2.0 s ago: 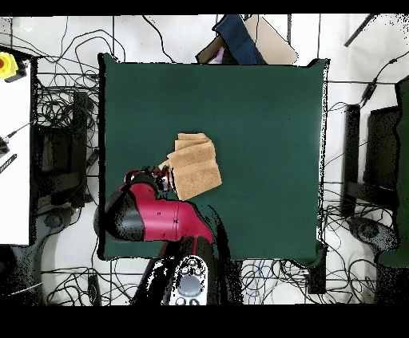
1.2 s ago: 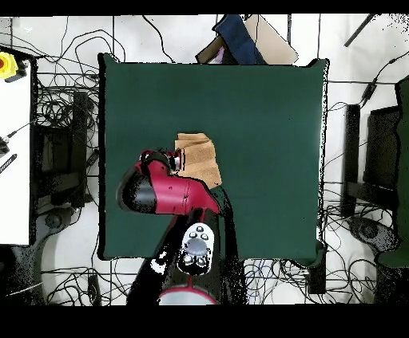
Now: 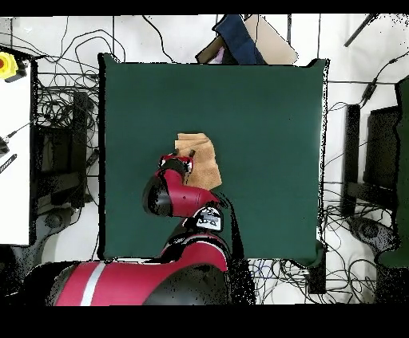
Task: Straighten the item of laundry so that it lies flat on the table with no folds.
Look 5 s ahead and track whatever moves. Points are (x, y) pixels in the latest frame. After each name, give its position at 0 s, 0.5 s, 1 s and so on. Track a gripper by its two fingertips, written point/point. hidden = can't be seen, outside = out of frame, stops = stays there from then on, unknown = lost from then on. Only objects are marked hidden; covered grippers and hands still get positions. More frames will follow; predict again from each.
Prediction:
gripper: (179, 150)/(190, 150) (177, 152)/(188, 153) (172, 159)/(184, 161) (164, 160)/(175, 161) (157, 165)/(167, 165) (151, 167)/(162, 167) (158, 164)/(168, 165) (165, 151)/(176, 153) (168, 157)/(179, 159) (170, 163)/(181, 165) (171, 163)/(181, 164)

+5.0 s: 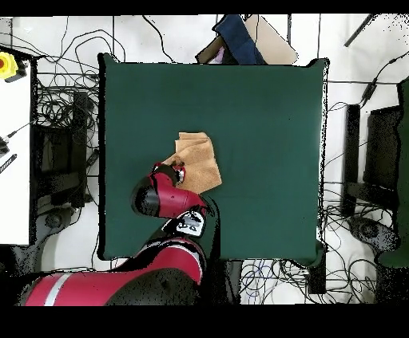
tan towel: (193, 166) (192, 167) (193, 168) (197, 174) (198, 186) (195, 200) (197, 204) (199, 209) stops
gripper: (175, 163)/(181, 163) (174, 166)/(175, 166) (184, 175)/(184, 175) (204, 194)/(204, 194) (205, 221)/(205, 221) (196, 235)/(200, 234) (189, 245)/(200, 244) (187, 246)/(199, 246) (178, 234)/(190, 234) (172, 220)/(183, 220) (169, 213)/(180, 212)

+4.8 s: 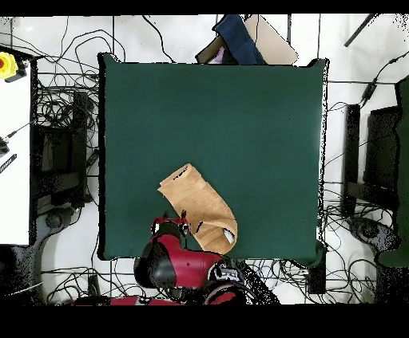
tan towel: (199, 209) (199, 209) (199, 209) (200, 210) (200, 210) (201, 211) (201, 212) (202, 209) (204, 206) (207, 204) (211, 202)
gripper: (169, 213)/(180, 212) (169, 213)/(181, 213) (175, 210)/(186, 210) (182, 204)/(193, 204) (187, 206)/(197, 206) (191, 207)/(191, 207) (190, 213)/(190, 213) (201, 204)/(201, 204) (213, 189)/(213, 189) (228, 185)/(228, 185) (239, 183)/(239, 183)

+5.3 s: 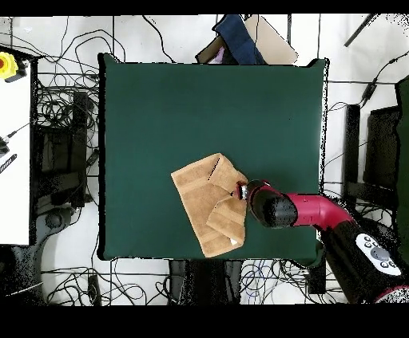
tan towel: (213, 202) (213, 202) (213, 202) (213, 202) (213, 202) (215, 203) (219, 204) (225, 203) (229, 198) stops
gripper: (240, 182)/(245, 181) (229, 177)/(240, 175) (208, 173)/(220, 169) (194, 186)/(204, 182) (204, 199)/(214, 195) (213, 214)/(223, 211) (227, 225)/(238, 221) (225, 229)/(235, 225) (227, 229)/(237, 225) (228, 224)/(238, 221) (229, 214)/(240, 212)

